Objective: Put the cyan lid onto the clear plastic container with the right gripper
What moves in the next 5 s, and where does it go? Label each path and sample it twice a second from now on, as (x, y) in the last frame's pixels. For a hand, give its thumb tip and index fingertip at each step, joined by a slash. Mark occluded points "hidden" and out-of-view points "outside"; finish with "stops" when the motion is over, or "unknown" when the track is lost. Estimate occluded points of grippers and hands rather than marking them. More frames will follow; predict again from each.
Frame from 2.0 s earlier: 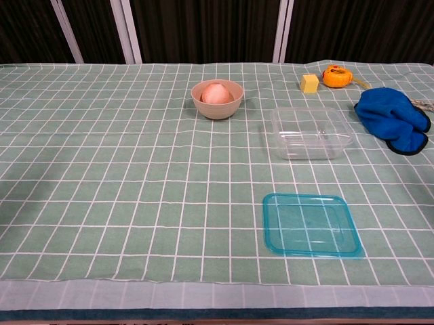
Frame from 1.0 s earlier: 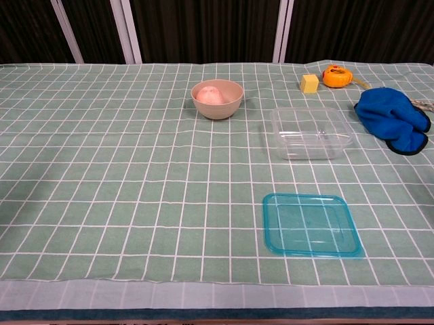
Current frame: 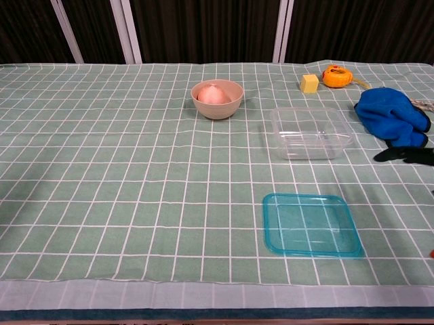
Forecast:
right robot hand: (431, 255)/(374, 159) (359, 256)/(319, 169) (330, 257)/(300, 174) (321, 261)/(294, 179) (315, 258)/(290, 178) (311, 259)/(288, 180) (309, 258)/(287, 179) (307, 258)/(285, 179) stops

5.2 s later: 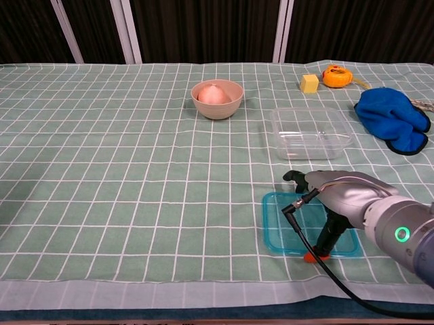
cyan lid: (310, 224) (310, 224) (309, 223) (308, 222) (305, 219) (306, 212) (323, 175) (340, 122) (333, 97) (318, 97) (311, 106)
right robot hand: (304, 258)/(283, 179) (303, 258)/(283, 178) (302, 256)/(284, 177) (301, 255)/(283, 176) (300, 253)/(280, 173) (301, 247)/(280, 165) (318, 208)/(297, 126) (334, 152)/(314, 76) (329, 123)/(307, 57) (318, 120)/(291, 63) (315, 128)/(283, 74)

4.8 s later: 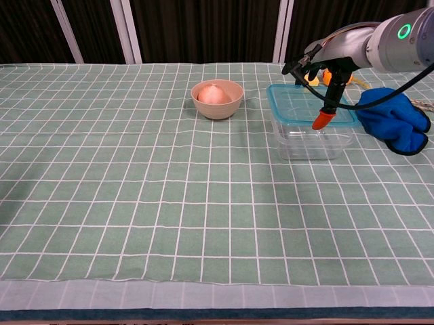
cyan lid: (311, 105) (313, 107) (320, 114) (321, 116) (315, 121) (313, 122) stops
right robot hand: (314, 128)/(283, 73) (317, 129)/(284, 77) (321, 135)/(294, 84) (322, 137)/(294, 86) (315, 142)/(288, 90) (314, 142)/(287, 90) stops

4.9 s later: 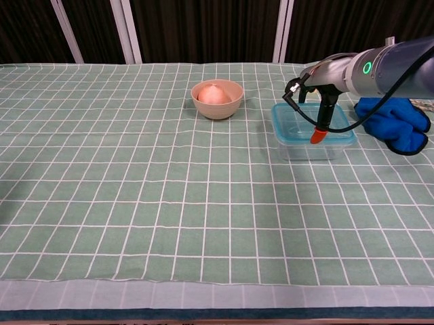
right robot hand: (312, 142)/(285, 93) (312, 144)/(286, 94) (312, 144)/(286, 94) (313, 143)/(287, 94) (312, 140)/(287, 90) (311, 116)/(303, 80) (309, 89)/(308, 77) (309, 86)/(311, 80) (309, 93)/(313, 88) (319, 98)/(323, 93) (349, 113)/(351, 108)

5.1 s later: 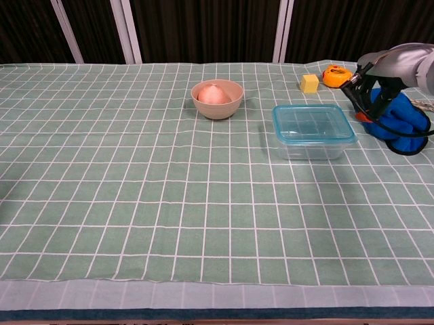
cyan lid: (313, 125) (313, 125) (313, 125) (313, 125) (313, 126) (310, 126) (302, 124) (302, 124) (302, 123) (303, 120) (305, 119)
clear plastic container: (311, 133) (311, 133) (311, 133) (312, 134) (312, 135) (309, 134) (302, 133) (302, 133) (302, 132) stops
right robot hand: (356, 116)/(357, 111) (343, 131)/(346, 127) (337, 134)/(340, 130) (334, 137)/(336, 133) (332, 140)/(335, 136) (328, 135)/(331, 131) (319, 114)/(322, 110) (314, 104)/(316, 100) (309, 109)/(311, 104) stops

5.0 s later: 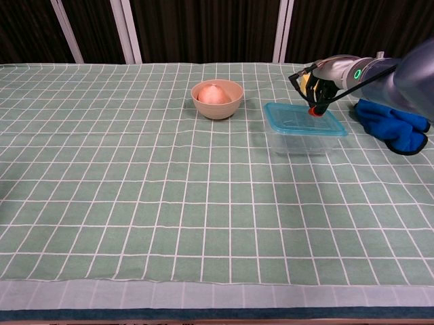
right robot hand: (309, 111)/(311, 106) (300, 100)/(303, 95) (269, 102)/(272, 97) (267, 108)/(269, 103) (270, 108)/(273, 103) (273, 111)/(276, 106) (270, 111)/(272, 106) stops

